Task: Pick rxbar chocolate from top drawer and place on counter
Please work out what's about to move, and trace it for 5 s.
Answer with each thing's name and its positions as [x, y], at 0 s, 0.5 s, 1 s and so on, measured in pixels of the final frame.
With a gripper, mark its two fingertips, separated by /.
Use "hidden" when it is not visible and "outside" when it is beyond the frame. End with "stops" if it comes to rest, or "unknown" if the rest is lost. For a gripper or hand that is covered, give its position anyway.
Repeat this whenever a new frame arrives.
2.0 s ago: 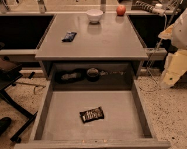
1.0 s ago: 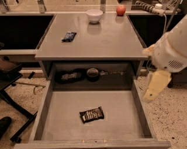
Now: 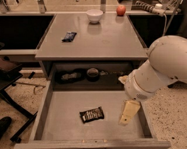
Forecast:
robot gripper with yellow fingers: [122, 124]/[119, 79] [118, 125]/[115, 82] [112, 126]/[109, 85] [106, 127]/[103, 87] [99, 127]/[96, 89] [90, 129]/[88, 92] [90, 129]/[89, 93] [91, 129]/[91, 93] [93, 129]/[93, 94] [94, 131]/[95, 96] [94, 132]/[94, 98]

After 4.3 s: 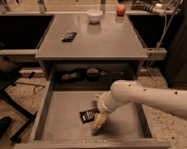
black chocolate rxbar: [92, 115] [92, 115] [92, 115] [92, 115] [92, 115] [92, 115] [93, 115] [94, 114] [92, 107] [88, 100] [84, 93]
robot gripper with yellow fingers: [94, 130]/[95, 95] [94, 132]/[94, 97] [94, 134]/[93, 99] [93, 134]/[93, 100] [92, 132]/[92, 100] [90, 123]/[90, 106] [90, 120]/[89, 108] [90, 119]/[90, 107] [88, 112]/[88, 100] [85, 106]/[84, 93] [82, 100]/[79, 86]

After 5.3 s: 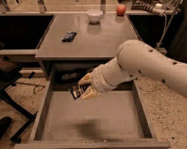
black chocolate rxbar: [83, 90] [74, 68] [70, 52] [67, 39] [64, 25] [77, 30] [91, 36] [98, 41] [99, 43] [98, 45] [98, 45]
robot gripper with yellow fingers: [81, 97]/[79, 84] [73, 76]/[70, 60] [68, 59]/[64, 44] [64, 45]/[60, 31] [60, 32]/[56, 18] [74, 36]/[72, 22] [87, 41]/[87, 29] [94, 46]/[95, 34] [95, 48]/[95, 36] [94, 49]/[95, 38] [94, 49]/[95, 39]

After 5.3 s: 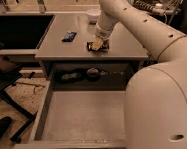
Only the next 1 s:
robot gripper with yellow fingers: [94, 49]/[95, 39] [94, 51]/[95, 37] [94, 57]/[97, 33]

